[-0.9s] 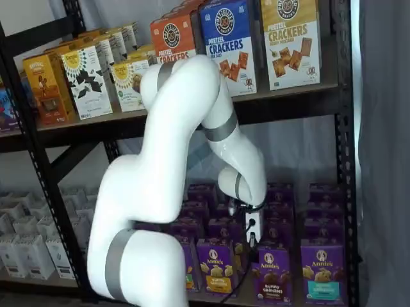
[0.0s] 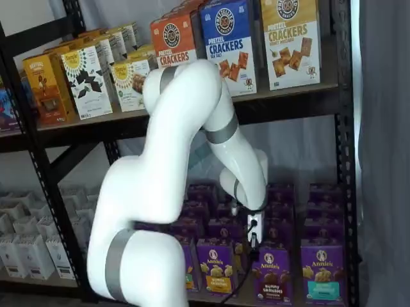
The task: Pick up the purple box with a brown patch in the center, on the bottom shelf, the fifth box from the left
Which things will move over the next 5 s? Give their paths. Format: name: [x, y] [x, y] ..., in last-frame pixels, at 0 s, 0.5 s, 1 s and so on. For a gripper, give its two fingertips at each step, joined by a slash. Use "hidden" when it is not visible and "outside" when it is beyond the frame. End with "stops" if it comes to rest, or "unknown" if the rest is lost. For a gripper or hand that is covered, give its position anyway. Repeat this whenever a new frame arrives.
purple Annie's chocolate bunny grahams box: [272, 274] [272, 274] [272, 274] [272, 274] [272, 274] [272, 274] [272, 275] [272, 276] [271, 278] [265, 282] [260, 286]
gripper: [255, 258]/[257, 235] [260, 259]/[262, 238] [263, 268]/[265, 247] [265, 265]/[266, 248] [265, 264]/[266, 248] [263, 267]/[264, 252] [264, 266]/[265, 255] [264, 265]/[265, 256] [263, 266]/[264, 258] [259, 270]/[259, 262] [254, 272]/[254, 264]

